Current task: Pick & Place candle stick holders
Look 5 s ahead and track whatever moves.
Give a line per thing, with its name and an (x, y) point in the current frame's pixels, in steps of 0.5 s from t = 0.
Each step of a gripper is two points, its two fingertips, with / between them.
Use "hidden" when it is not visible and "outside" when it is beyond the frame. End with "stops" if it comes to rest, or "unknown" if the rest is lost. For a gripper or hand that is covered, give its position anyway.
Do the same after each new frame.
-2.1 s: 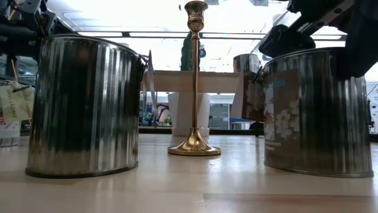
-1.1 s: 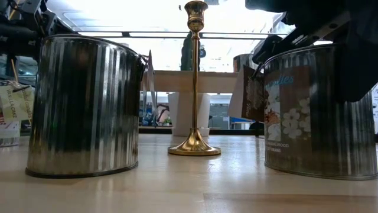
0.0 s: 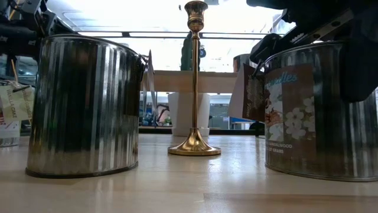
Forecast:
silver candle tin with brown label: (322, 111) (323, 95) (323, 80) (309, 59) (292, 37) (274, 14) (261, 32) (259, 46) (258, 53) (258, 56) (259, 56)
robot's right gripper: (358, 103)/(282, 116) (352, 100)/(284, 116) (344, 69)/(287, 98) (329, 10)/(290, 54) outside/(266, 14) outside/(267, 25) (252, 31)/(264, 44) (250, 47)/(258, 55) (248, 55)/(258, 61) (248, 56)/(258, 63) (252, 55)/(256, 63)

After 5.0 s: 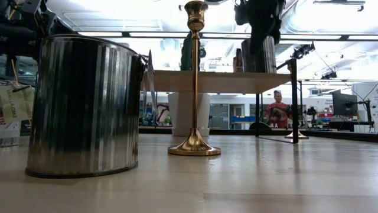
robot's right gripper: (252, 55)/(256, 63) (255, 57)/(259, 64) (255, 56)/(257, 64) (256, 52)/(258, 59) (258, 43)/(260, 52) (266, 25)/(266, 39) (294, 8)/(293, 27) (339, 15)/(326, 38) (351, 31)/(334, 55) outside/(308, 31) (306, 6)/(290, 33)

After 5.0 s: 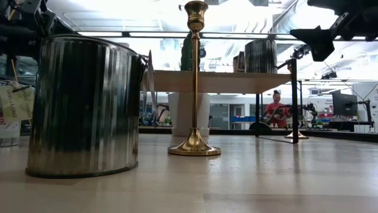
robot's right gripper: (306, 6)/(290, 33) (304, 22)/(302, 26) (309, 25)/(309, 25) (309, 32)/(309, 32) (308, 45)/(308, 45) (295, 60)/(295, 60) (301, 72)/(301, 72) (292, 80)/(300, 80) (284, 83)/(293, 84) (284, 85)/(288, 85) (286, 85)/(287, 85)

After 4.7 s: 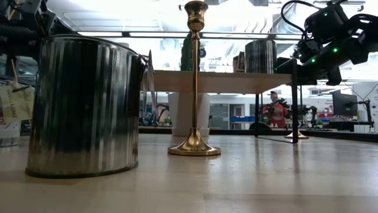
gold candlestick holder: (295, 99) (292, 94) (294, 71) (298, 44) (282, 20) (248, 6) (220, 18) (191, 30) (173, 35) (154, 35) (149, 35)
robot's right gripper: (285, 85)/(287, 85) (286, 82)/(287, 82) (286, 63)/(287, 63) (289, 30)/(289, 30) (274, 5)/(274, 5) outside outside (182, 14)/(182, 15) (168, 17)/(168, 17) (146, 17)/(146, 17) (142, 15)/(143, 15)

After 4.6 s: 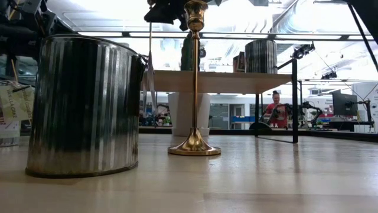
robot's right gripper: (145, 18)/(145, 18) (140, 18)/(141, 18) (141, 22)/(141, 22) (140, 22)/(140, 22) (141, 25)/(141, 26) (139, 28)/(140, 28) (141, 34)/(144, 35) (135, 28)/(144, 35) (133, 25)/(144, 34) (143, 16)/(154, 27) outside/(181, 12)

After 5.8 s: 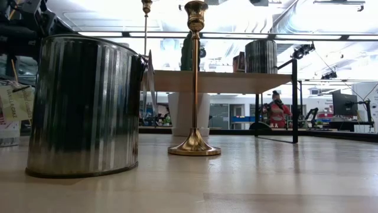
gold candlestick holder: (195, 79) (195, 79) (195, 79) (195, 79) (195, 79) (195, 79) (194, 72) (188, 32) (180, 0) (167, 3) (165, 13)
robot's right gripper: outside outside/(237, 9) (222, 11)/(219, 42) (182, 44)/(193, 68) (179, 54)/(187, 69) (181, 57)/(185, 66) (182, 60)/(183, 62) (181, 34)/(181, 35) outside outside outside

